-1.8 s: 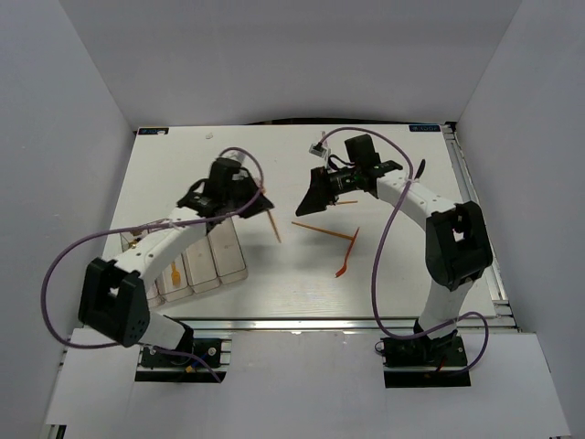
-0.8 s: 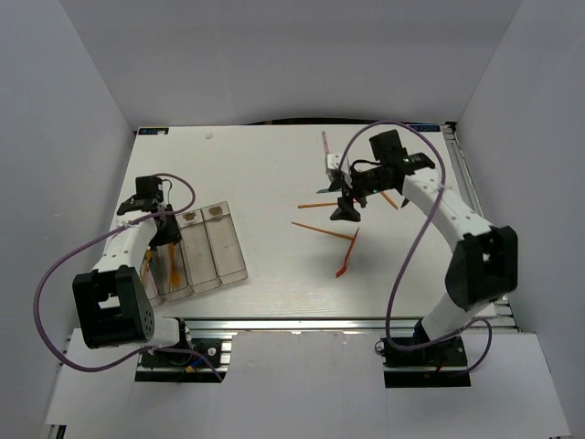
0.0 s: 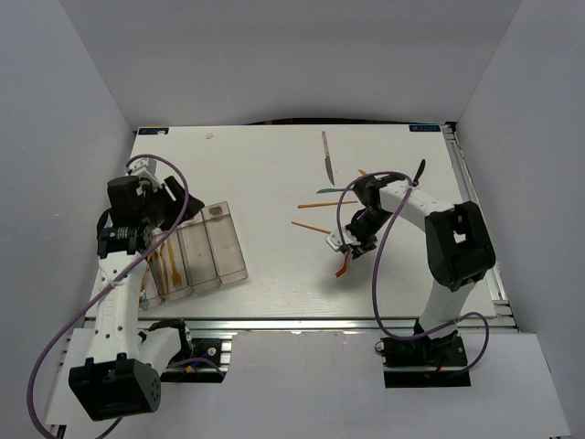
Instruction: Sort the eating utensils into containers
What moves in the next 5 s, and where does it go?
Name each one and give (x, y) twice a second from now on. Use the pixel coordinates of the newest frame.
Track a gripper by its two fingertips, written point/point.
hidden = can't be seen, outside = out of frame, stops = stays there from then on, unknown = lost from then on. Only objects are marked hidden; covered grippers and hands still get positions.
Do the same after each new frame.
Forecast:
red plastic fork: (347, 253) (349, 255) (324, 208) (295, 190) (278, 180) (268, 188) (208, 212) (170, 235) (168, 247) stops
robot's left gripper: (185, 212)/(202, 203) (194, 211)/(208, 202) (213, 205)/(224, 196) (261, 201)/(273, 194) (284, 187)/(295, 181) (285, 192)/(286, 192) (195, 210)/(196, 210) (166, 241)/(167, 241) (156, 252)/(177, 248) (163, 226)/(186, 218) (184, 204)/(207, 192)
robot's right gripper: (353, 260)/(343, 250) (346, 259)/(345, 258) (322, 215)/(322, 215) (289, 182)/(289, 182) (275, 172)/(275, 172) (275, 174)/(279, 172) (300, 187)/(300, 179) (313, 192)/(314, 180) (329, 171)/(336, 153) (336, 177)/(346, 161) (350, 182)/(357, 164)

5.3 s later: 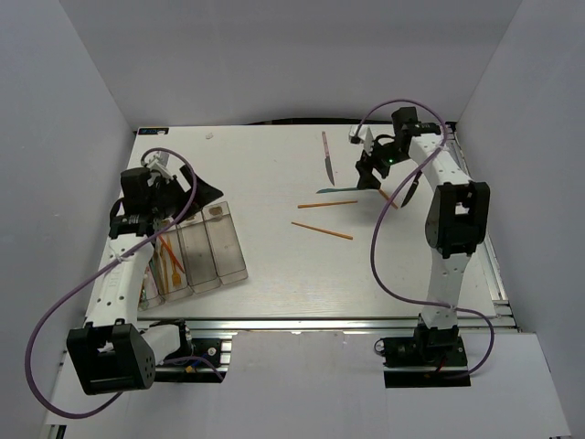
orange plastic knife: (378, 189) (378, 189) (378, 189) (379, 185) (355, 181) (260, 206) (211, 238) (201, 242) (202, 242) (197, 249) (190, 258)
robot's left gripper: (201, 205)/(220, 192) (206, 205)/(223, 192) (206, 204)/(223, 191) (206, 203)/(223, 190) (202, 200)/(219, 187) (189, 192)/(209, 182) (178, 206)/(200, 195) stops
robot's right gripper: (358, 187)/(364, 168) (376, 201)/(386, 186) (382, 198)/(389, 189) (385, 192)/(386, 191) (373, 177)/(373, 177) (258, 212)/(259, 212) (206, 245)/(207, 245) (199, 244)/(200, 244) (201, 241)/(201, 241) (193, 247)/(199, 246) (192, 241)/(201, 236)

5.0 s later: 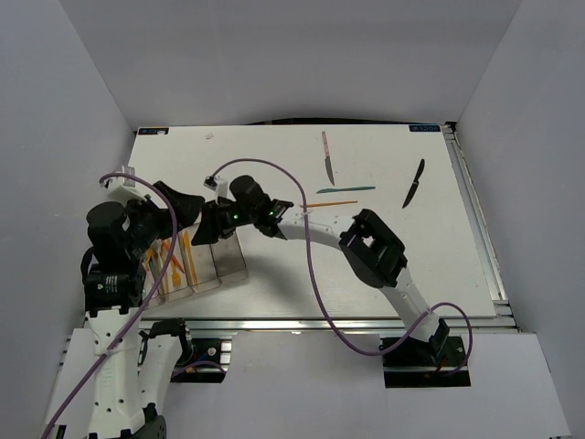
teal plastic knife: (346, 189) hidden (346, 189) (346, 189) (345, 187) (320, 189) (277, 201) (256, 208) (224, 222) (198, 242) (203, 253)
robot's left gripper: (178, 208)/(201, 196) (197, 205)/(215, 192) (211, 203)/(225, 189) (212, 206)/(226, 192) (215, 206)/(229, 191) (248, 214)/(263, 199) (258, 203)/(269, 192) (262, 200)/(262, 200) (198, 210)/(198, 210) (193, 236)/(195, 236) (184, 240)/(207, 232)
robot's right gripper: (192, 241)/(201, 236) (307, 192)/(311, 172) (356, 197)/(357, 176) (357, 195)/(357, 182) (358, 191)/(358, 190) (342, 183)/(342, 182) (273, 214)/(273, 213) (269, 210)/(270, 207) (301, 207)/(308, 187) (338, 196)/(344, 182) (389, 172)/(412, 169)

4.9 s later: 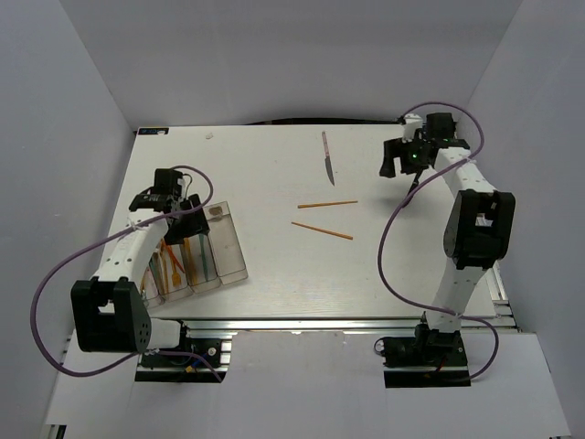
black knife: (414, 184) (414, 184) (415, 184) (413, 186) (384, 195) (329, 206) (316, 214) (302, 217) (250, 221) (193, 235) (191, 246)
robot's left gripper: (184, 241)/(206, 233) (188, 221)/(213, 209) (196, 211)/(219, 197) (211, 195)/(231, 181) (255, 204)/(272, 191) (287, 202)/(303, 186) (296, 197)/(307, 186) (302, 196)/(303, 195) (227, 192)/(229, 191) (184, 216)/(186, 215) (182, 225)/(188, 222)
robot's right gripper: (380, 174)/(402, 168) (412, 171)/(436, 173) (413, 174)/(425, 175) (414, 175)/(417, 176) (379, 182)/(381, 182) (320, 196)/(322, 195) (305, 206)/(307, 205) (300, 206)/(303, 205) (298, 205)/(312, 194) (306, 198)/(321, 187) (310, 194)/(325, 182)

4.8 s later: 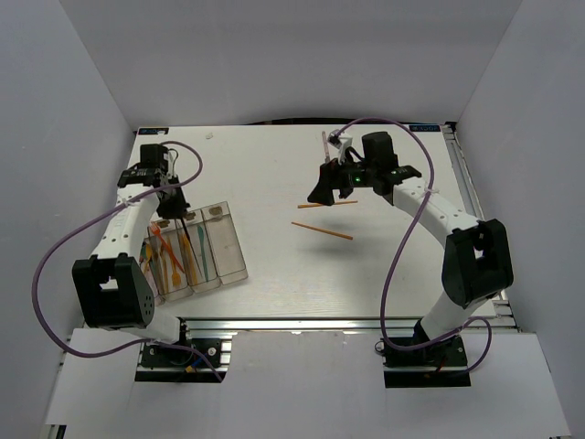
black knife: (188, 241) (195, 257) stops
pink-handled steel knife: (328, 158) (328, 158) (328, 158) (328, 158) (332, 158) (328, 162) (319, 170) (292, 201) (284, 211) (268, 221) (226, 235)
robot's left gripper: (182, 216)/(184, 216) (173, 232)/(196, 223) (171, 208)/(198, 195) (176, 203)/(202, 188) (179, 202)/(203, 187) (200, 202)/(218, 185) (246, 199)/(261, 183) (263, 204)/(275, 190) (263, 203)/(271, 193) (266, 196)/(267, 195) (196, 203)/(198, 202)
robot's right gripper: (308, 198)/(322, 187) (312, 169)/(330, 158) (322, 153)/(344, 147) (322, 150)/(337, 147) (329, 151)/(331, 151) (322, 155)/(324, 155) (311, 160)/(313, 160) (281, 193)/(282, 192) (271, 202)/(272, 202) (267, 206)/(269, 206) (276, 201)/(288, 191)

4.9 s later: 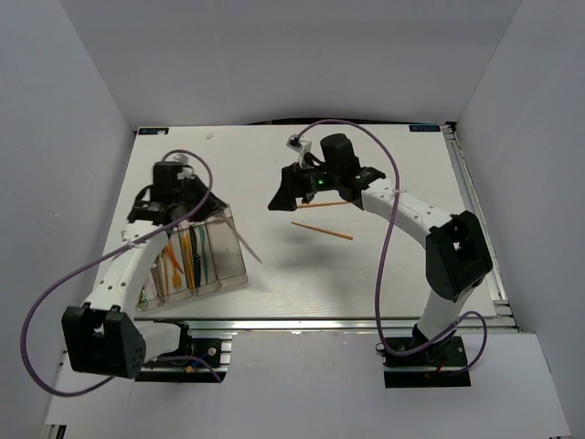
pink-handled steel knife: (236, 232) (202, 241) (187, 249) (198, 254) stops
orange chopstick: (322, 230) (322, 230) (322, 230) (322, 230) (322, 230) (322, 230) (295, 230) (246, 237) (225, 245) (225, 249) (225, 250)
robot's left gripper: (223, 206)/(225, 205) (176, 219)/(179, 218) (174, 220)/(184, 217) (164, 217)/(189, 208) (159, 206)/(185, 193) (167, 211)/(192, 197) (172, 207)/(196, 191) (174, 212)/(196, 195) (174, 215)/(196, 198) stops
robot's right gripper: (268, 206)/(281, 196) (291, 196)/(300, 183) (302, 208)/(304, 187) (316, 217)/(320, 200) (323, 244)/(328, 225) (323, 230)/(323, 230) (295, 231)/(295, 231) (234, 236)/(234, 236) (223, 234)/(226, 234) (221, 227)/(228, 226) (317, 204)/(318, 183)

